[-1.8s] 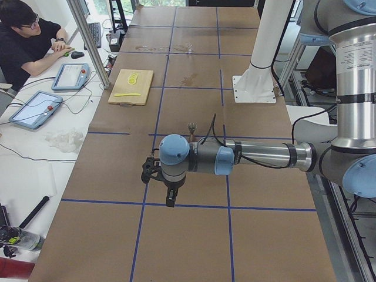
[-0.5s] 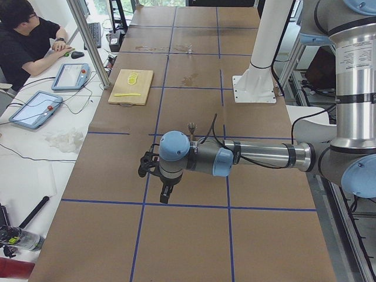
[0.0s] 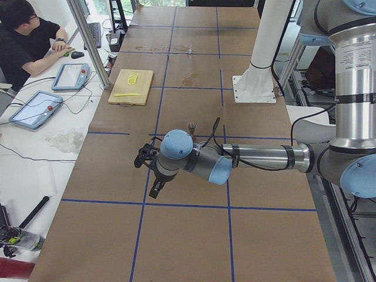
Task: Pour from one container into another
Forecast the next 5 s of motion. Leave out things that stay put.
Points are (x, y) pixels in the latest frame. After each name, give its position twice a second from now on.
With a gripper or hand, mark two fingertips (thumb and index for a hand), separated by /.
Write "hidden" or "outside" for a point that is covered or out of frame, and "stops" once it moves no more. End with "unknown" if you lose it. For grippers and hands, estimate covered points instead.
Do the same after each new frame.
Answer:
robot's left gripper: (154, 193)/(165, 174) (140, 184)/(154, 168) (132, 167)/(150, 155) (137, 147)/(153, 136) (152, 131)/(164, 118) (163, 128)/(174, 115) (166, 124)/(176, 110) (178, 126)/(184, 113) (189, 131)/(193, 118) (190, 133)/(195, 121) (191, 135)/(195, 122)

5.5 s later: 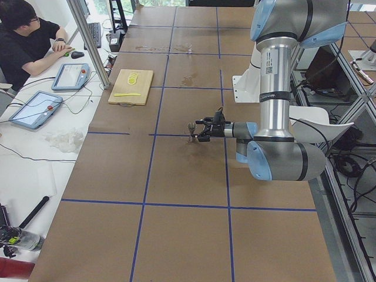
steel jigger: (192, 132) (192, 132) (192, 132) (192, 132) (192, 132) (192, 132) (192, 132) (192, 131) (192, 131) (190, 122) (188, 113)
robot's left gripper: (191, 135)/(195, 124) (192, 137)/(197, 126) (192, 138)/(197, 126) (188, 139)/(193, 127) (188, 140)/(192, 129) (187, 138)/(191, 131) (188, 138)/(191, 131) (188, 136)/(190, 133) (189, 133)/(191, 131) (189, 126)/(191, 124) (185, 117)/(188, 116)

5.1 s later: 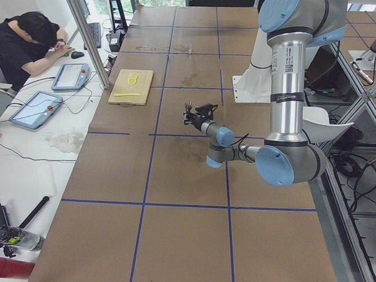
steel jigger: (188, 112) (185, 94) (182, 76) (182, 69) (183, 66) (184, 62) stops
robot's left gripper: (184, 114)/(187, 114) (179, 95)/(182, 95) (177, 80)/(180, 80) (181, 71)/(184, 71) stops
robot's right gripper: (187, 5)/(186, 0) (187, 5)/(185, 0) (186, 3)/outside (183, 2)/outside (184, 8)/(185, 5) (185, 15)/(187, 12) (186, 19)/(188, 16) (184, 31)/(186, 26) (183, 40)/(185, 35) (183, 44)/(185, 38) (182, 49)/(184, 43)

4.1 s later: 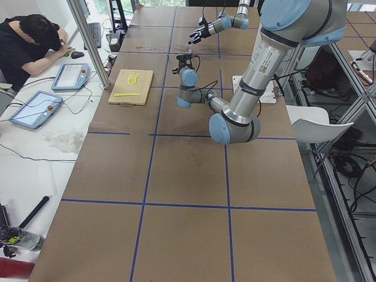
small clear glass beaker: (190, 49) (190, 49) (190, 49) (190, 49) (190, 49) (190, 49) (189, 48) (189, 47) (188, 46) (186, 45) (183, 44)
robot's right gripper: (183, 42)/(185, 36) (182, 46)/(184, 40) (182, 49)/(184, 43) (182, 50)/(184, 43) (182, 50)/(183, 44) (182, 50)/(184, 44) (182, 50)/(183, 45) (182, 50)/(183, 46) (181, 48)/(182, 44) (180, 43)/(180, 39) (177, 42)/(177, 38)

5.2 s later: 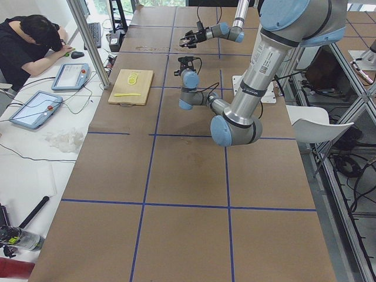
robot's right gripper: (175, 43)/(174, 38) (169, 44)/(168, 38) (167, 41)/(166, 35) (166, 42)/(166, 36) (168, 43)/(167, 36) (171, 44)/(170, 37) (171, 44)/(170, 37) (171, 45)/(171, 38) (172, 46)/(171, 39) stops

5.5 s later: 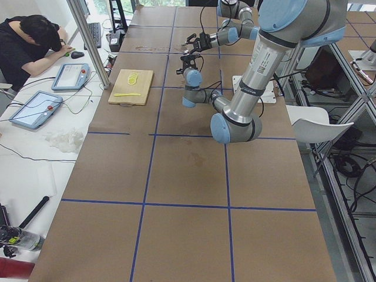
hand on the left: (52, 48)/(55, 51) (52, 48)/(55, 51) (52, 48)/(55, 51) (52, 48)/(55, 51) (52, 48)/(55, 51) (52, 48)/(55, 51) (52, 47)/(55, 50) (51, 47)/(53, 50) (50, 46)/(52, 50) (39, 33)/(39, 32) (32, 25)/(31, 21)

